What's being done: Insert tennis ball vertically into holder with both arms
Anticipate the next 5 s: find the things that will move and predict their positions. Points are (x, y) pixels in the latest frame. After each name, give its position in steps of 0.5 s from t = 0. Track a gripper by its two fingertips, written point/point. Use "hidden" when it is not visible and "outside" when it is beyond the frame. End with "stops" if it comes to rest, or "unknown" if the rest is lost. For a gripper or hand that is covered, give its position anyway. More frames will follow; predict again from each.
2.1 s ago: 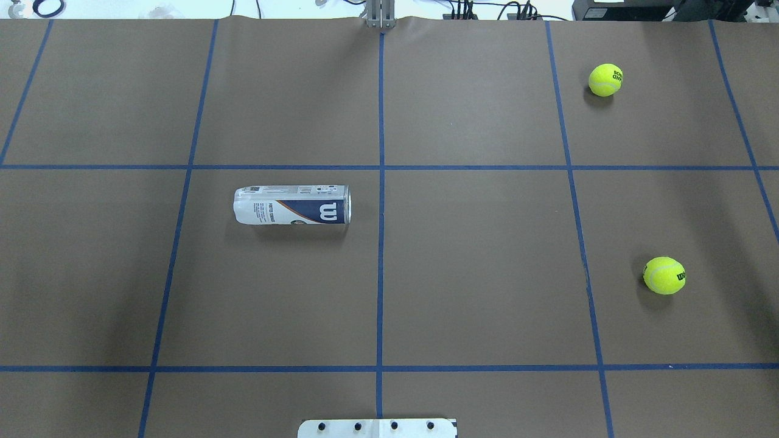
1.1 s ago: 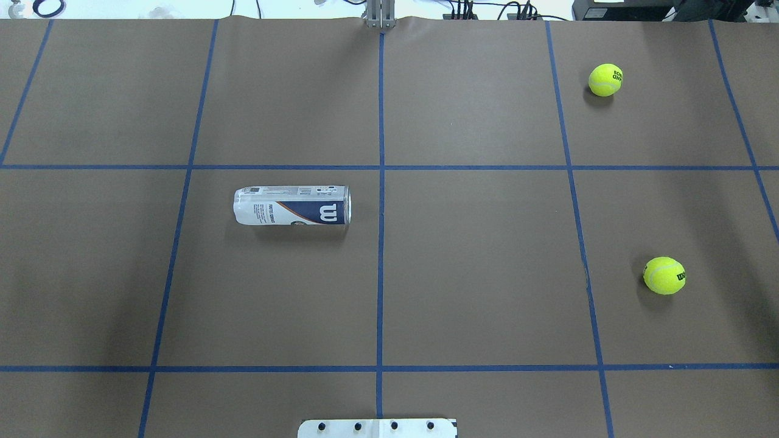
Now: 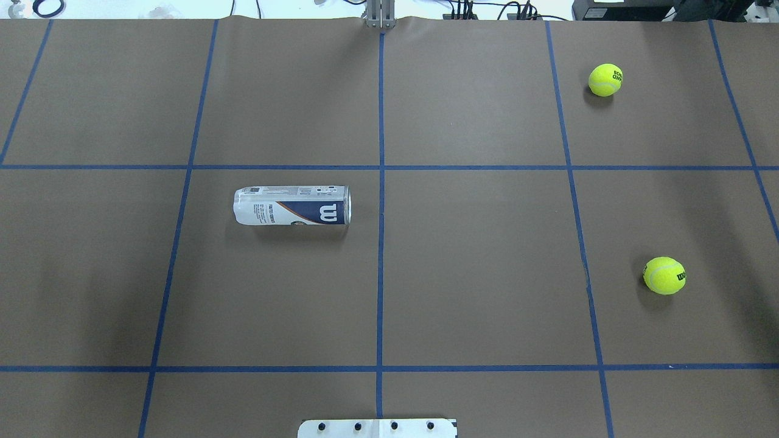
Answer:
robot's left gripper: outside (2, 173)/(42, 188) (132, 161)/(161, 187) (239, 173)/(260, 212) (307, 171)/(321, 212) (334, 181)/(342, 223) (339, 180)/(344, 223) (347, 173)/(348, 218) (349, 182)/(349, 226) stops

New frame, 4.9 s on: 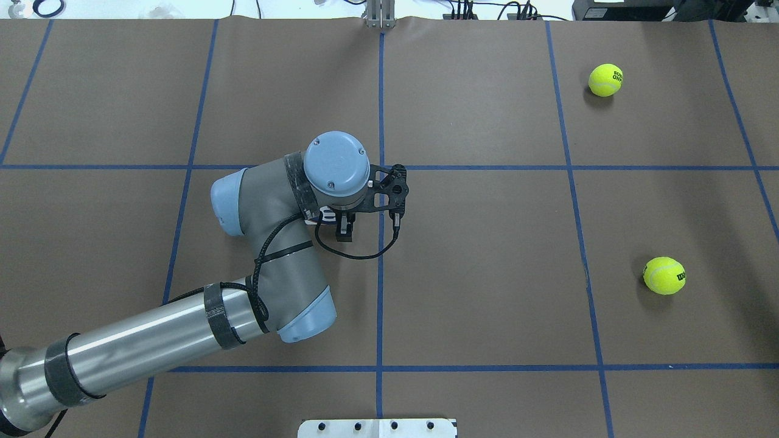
tennis ball can: (292, 206) (292, 206) (292, 206) (296, 199) (301, 193) (318, 176) (355, 159) (367, 150) (372, 155) (377, 162) (377, 165)
robot's left gripper: (348, 184)/(345, 227) (346, 186)/(343, 228) (346, 186)/(344, 228) (351, 186)/(349, 226) (351, 183)/(349, 219) (366, 140)/(369, 181) (389, 97)/(410, 139) (377, 86)/(404, 124) (377, 98)/(405, 135) (378, 103)/(406, 139) (376, 105)/(404, 142)
robot's right gripper: outside outside outside outside outside outside outside (766, 157)/outside (674, 204)/(720, 203) (656, 249)/(700, 246) (645, 260)/(689, 256)

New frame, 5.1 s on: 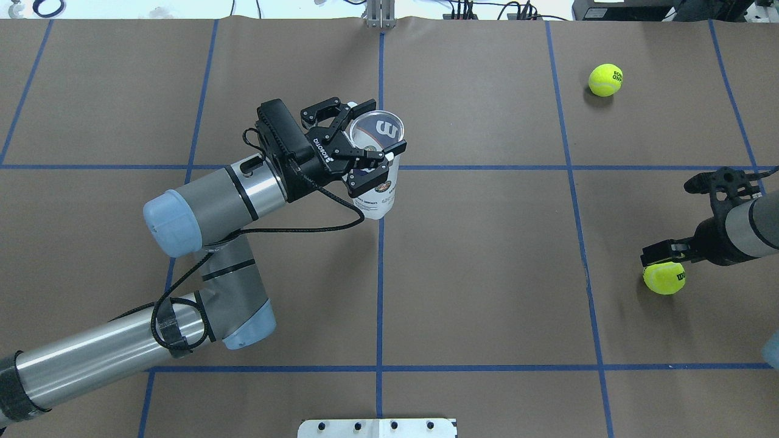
tennis ball can: (377, 165) (380, 171) (383, 176) (383, 183) (383, 191) (381, 195) (381, 201) (383, 207) (385, 213) (387, 219) (388, 224)
yellow tennis ball: (665, 275) (665, 275) (665, 275) (660, 273) (637, 259) (579, 222) (515, 186) (471, 169) (443, 167) (423, 173) (407, 179)
robot's left gripper: (377, 106)/(404, 142) (381, 111)/(408, 147) (383, 118)/(410, 153) (385, 123)/(412, 159) (377, 137)/(405, 170) (376, 141)/(403, 174) (377, 147)/(404, 181) (379, 155)/(406, 190) (384, 164)/(410, 199) (385, 172)/(414, 210) (386, 174)/(415, 214)
robot's right gripper: (644, 261)/(688, 257) (641, 267)/(683, 263) (640, 276)/(681, 270) (643, 277)/(674, 273) (619, 264)/(649, 261) (563, 225)/(593, 224) (487, 180)/(524, 183) (446, 164)/(485, 171) (414, 156)/(455, 166) (394, 160)/(434, 170) (382, 175)/(423, 183)

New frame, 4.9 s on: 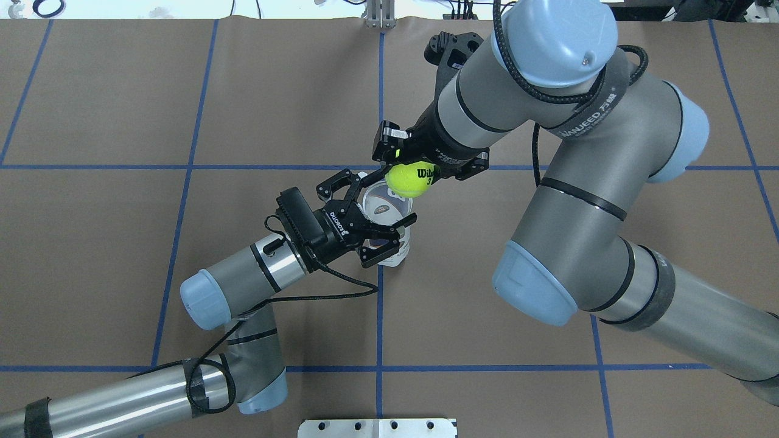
yellow tennis ball: (409, 176) (402, 187) (396, 200) (391, 215) (387, 231) stops
yellow tennis ball: hidden (605, 80) (605, 80) hidden hidden (605, 80) (605, 80) (605, 80) (605, 80) (553, 105) (501, 131)
robot's right gripper: (385, 170)/(426, 179) (378, 182)/(419, 190) (371, 193)/(415, 202) (366, 192)/(423, 203) (440, 158)/(494, 170) (555, 91)/(602, 97) (592, 73)/(635, 75) (590, 66)/(632, 71) (585, 80)/(623, 85) (584, 76)/(613, 80) (531, 91)/(566, 100)

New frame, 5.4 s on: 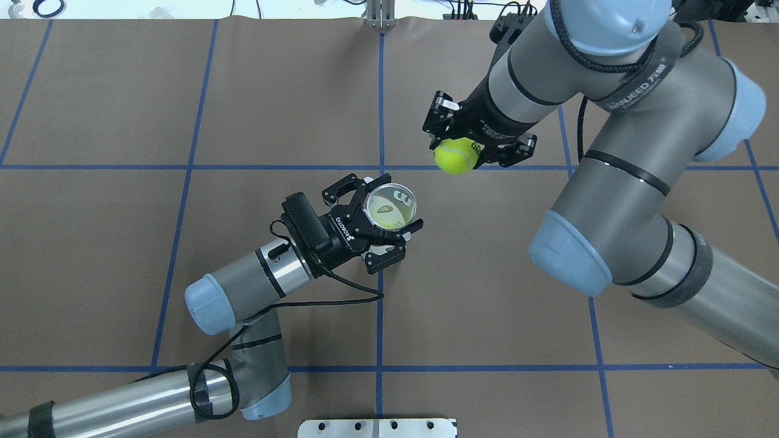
yellow tennis ball: (456, 152) (415, 183) (397, 191) (392, 220) stops
robot's left gripper: (391, 178)/(421, 220) (392, 180)/(422, 221) (393, 180)/(422, 221) (393, 179)/(423, 221) (374, 174)/(405, 218) (298, 162)/(329, 209) (196, 76)/(237, 110) (144, 31)/(187, 56) (61, 36)/(107, 47) outside/(23, 64) outside
robot's right gripper: (437, 145)/(474, 161) (389, 179)/(429, 194) (375, 185)/(414, 200) (367, 180)/(423, 201) (385, 159)/(441, 182) (475, 104)/(528, 126) (567, 84)/(620, 101) (623, 74)/(677, 84) (669, 79)/(724, 84) (723, 95)/(778, 95) (768, 131)/outside

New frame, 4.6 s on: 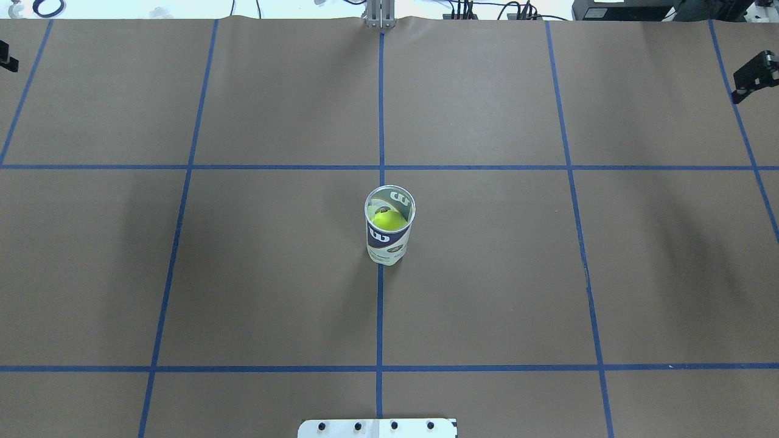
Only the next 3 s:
robot's left gripper: outside/(12, 67) outside outside outside outside outside outside
robot's right gripper: (732, 100)/outside (770, 136)/outside (777, 152)/outside (778, 159)/outside (777, 161)/outside (777, 161)/outside outside

